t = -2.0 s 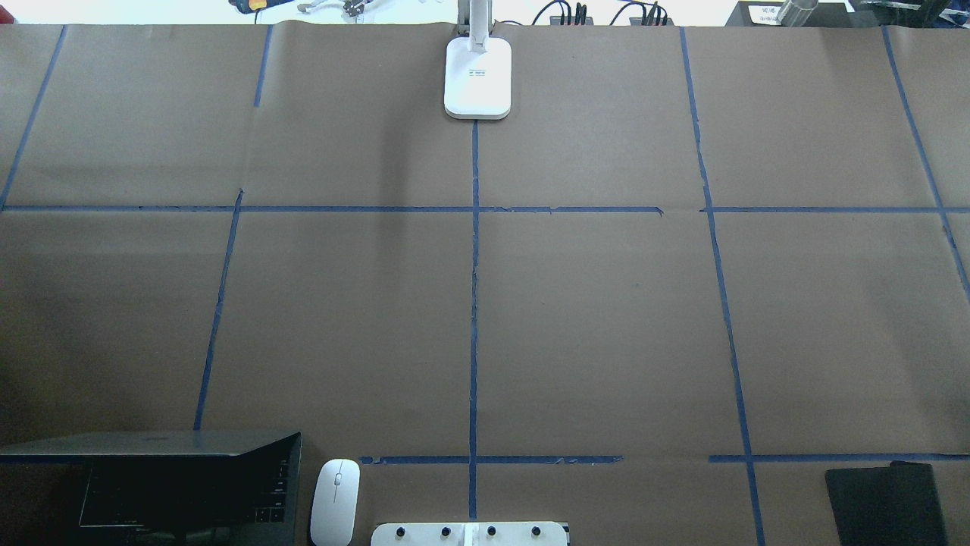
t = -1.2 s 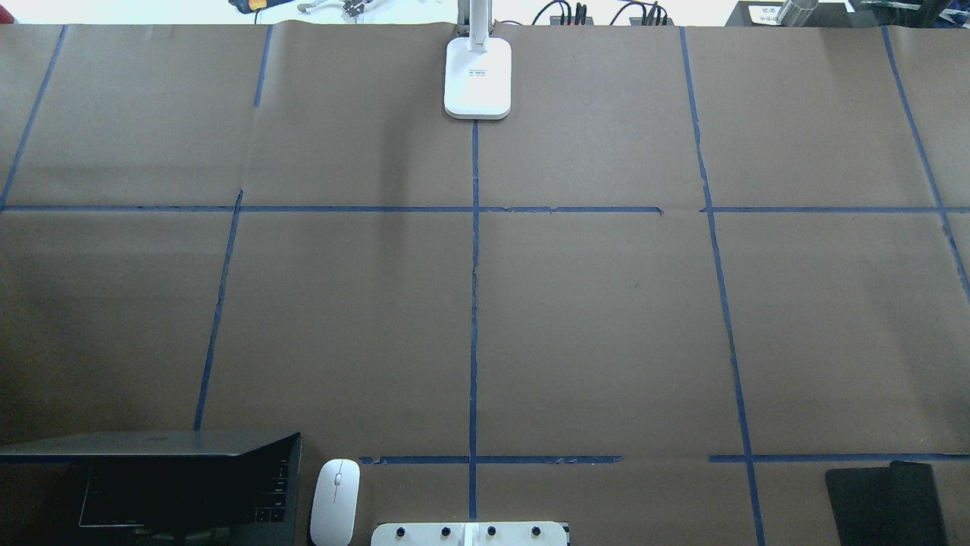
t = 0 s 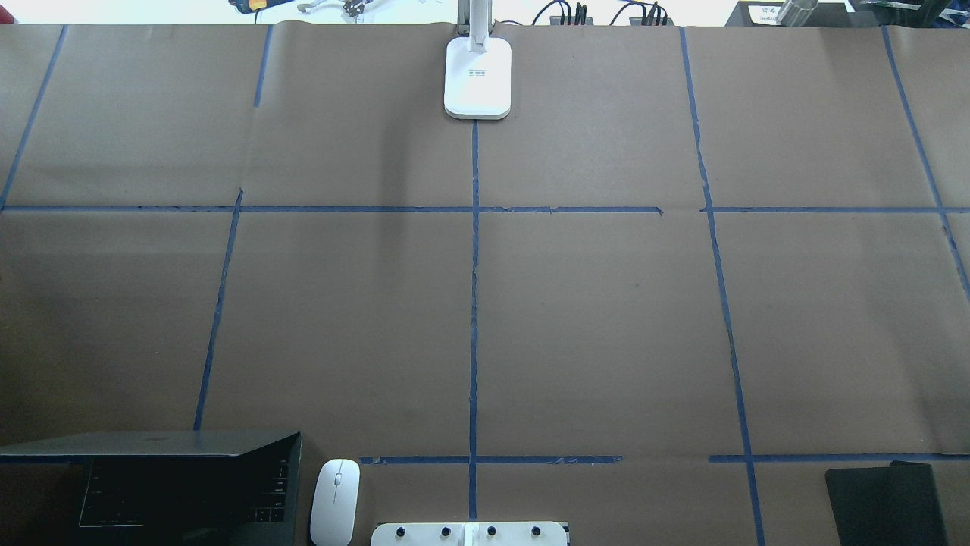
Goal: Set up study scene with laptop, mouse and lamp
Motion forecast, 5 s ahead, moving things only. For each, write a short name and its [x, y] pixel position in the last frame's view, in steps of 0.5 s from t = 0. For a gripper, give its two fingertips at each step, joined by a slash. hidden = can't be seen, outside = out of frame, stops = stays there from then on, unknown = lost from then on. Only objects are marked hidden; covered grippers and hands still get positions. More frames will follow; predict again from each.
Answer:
grey laptop: [179, 494] [179, 494] [179, 494] [179, 494] [179, 494] [180, 494] [176, 487] [185, 414] [236, 318] [332, 252] [405, 221]
robot's left gripper: outside outside/[58, 335] [47, 455]/[94, 372] [67, 488]/[108, 405] [79, 505]/[117, 426] [98, 482]/[113, 447] [86, 417]/[87, 412] [57, 312]/[59, 307] [184, 204]/[185, 200] [304, 148]/[305, 144] [404, 132]/[404, 128]

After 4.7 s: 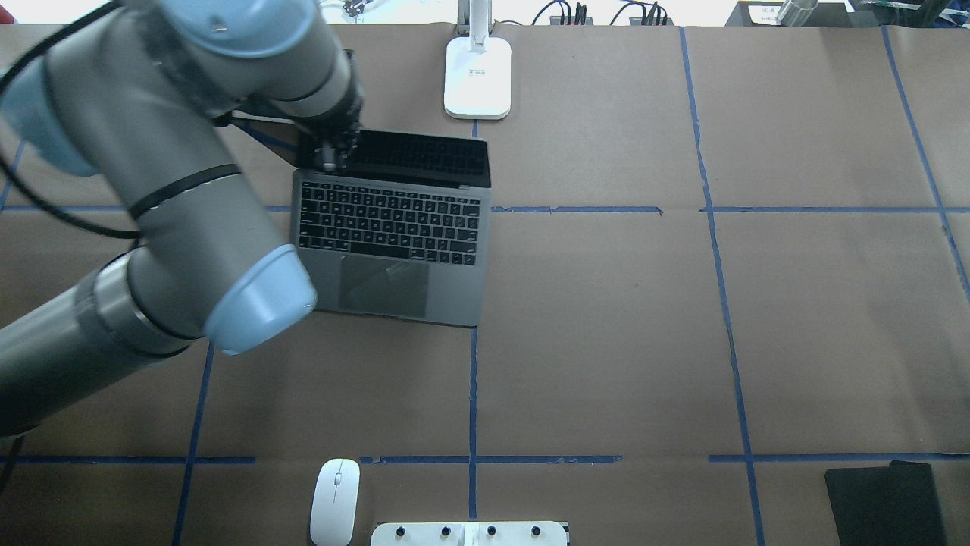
grey laptop: [386, 224] [422, 217] [447, 214] stops
robot's left gripper: [356, 138]/[357, 135] [428, 132]/[428, 129] [439, 145]/[439, 142] [432, 150]/[432, 147] [425, 163]/[424, 142] [386, 198]/[392, 130] [294, 242]/[323, 174] [273, 244]/[306, 176] [270, 240]/[303, 172] [266, 235]/[298, 166] [263, 236]/[295, 168]
robot's right gripper: outside outside outside outside outside [903, 268]/[952, 271] [812, 314]/[866, 320] [867, 391]/[925, 396] [892, 425]/[943, 436] [900, 465]/[956, 473] [901, 481]/[957, 488]

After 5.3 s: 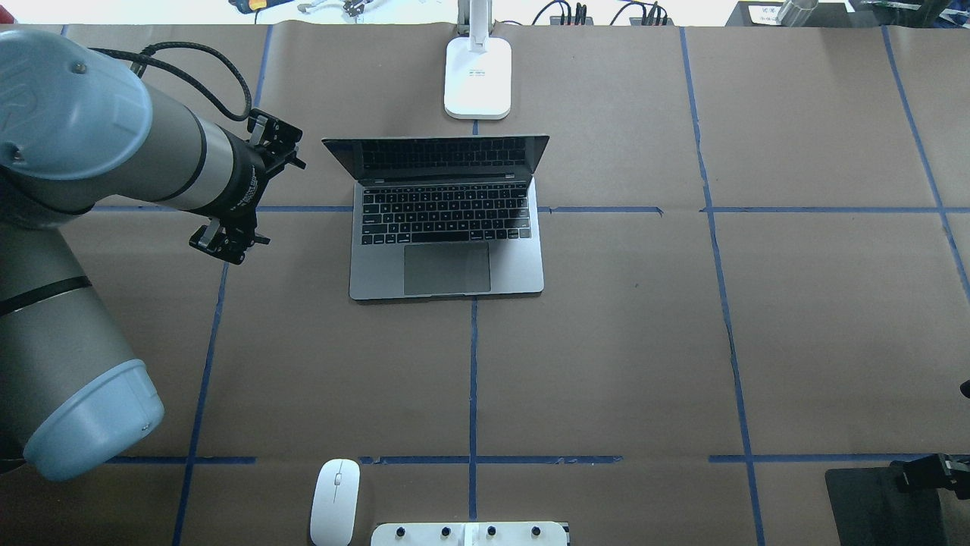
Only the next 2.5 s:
black mouse pad: [887, 508] [887, 508] [890, 508] [864, 492] [742, 368] [647, 271]
robot's left gripper: [263, 236]/[295, 168] [260, 236]/[292, 167] [245, 235]/[277, 164] [241, 231]/[272, 160] stops
robot's right gripper: [905, 485]/[957, 491] [916, 489]/[942, 492] [928, 491]/[929, 491] [897, 455]/[898, 456] [775, 317]/[776, 317] [650, 207]/[651, 207]

